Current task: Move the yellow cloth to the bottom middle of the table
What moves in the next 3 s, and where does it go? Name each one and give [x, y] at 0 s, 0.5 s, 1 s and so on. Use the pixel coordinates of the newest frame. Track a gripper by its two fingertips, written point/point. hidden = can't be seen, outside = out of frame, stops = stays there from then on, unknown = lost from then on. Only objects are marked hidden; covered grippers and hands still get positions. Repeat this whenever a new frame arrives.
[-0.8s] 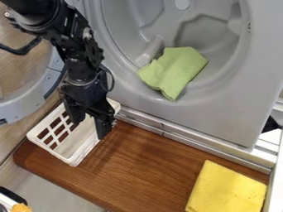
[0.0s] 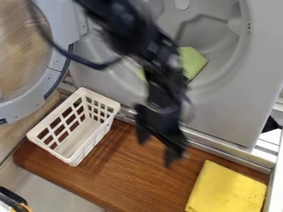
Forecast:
yellow cloth: [227, 195] [227, 195] [227, 195] [225, 194] [199, 180] [147, 152] [144, 152]
black robot gripper: [141, 143]/[168, 166] [188, 181]/[216, 204] [209, 191]/[238, 210] [206, 191]/[234, 210] [180, 177]/[205, 197] [129, 148]/[149, 167] [126, 147]/[145, 166]

